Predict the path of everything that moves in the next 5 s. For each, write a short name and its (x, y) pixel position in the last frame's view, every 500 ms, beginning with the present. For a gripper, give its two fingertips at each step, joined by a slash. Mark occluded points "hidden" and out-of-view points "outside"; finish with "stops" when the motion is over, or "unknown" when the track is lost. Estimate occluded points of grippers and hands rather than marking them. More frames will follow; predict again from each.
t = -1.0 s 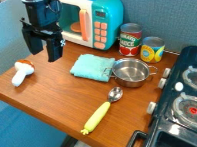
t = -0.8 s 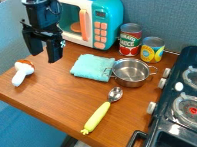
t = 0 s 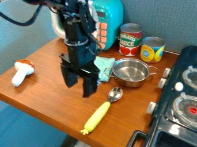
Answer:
spoon with yellow-green handle: (102, 111) (102, 111) (102, 111) (103, 109) (103, 108) (98, 73) (74, 46) (53, 40) (50, 52) (48, 55) (49, 58)
black robot gripper: (72, 86)/(88, 95) (77, 97)/(94, 108) (83, 109)/(100, 120) (86, 112)/(100, 121) (89, 116)/(100, 122) (86, 82)/(97, 86) (64, 55)/(74, 58) (45, 48)/(55, 50) (42, 60)/(53, 61) (40, 63)/(51, 64) (43, 66)/(53, 66)

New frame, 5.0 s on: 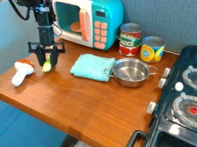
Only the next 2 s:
black robot gripper: (43, 66)/(53, 66) (39, 67)/(56, 68) (41, 59)/(60, 60) (36, 61)/(54, 67) (24, 64)/(43, 71)

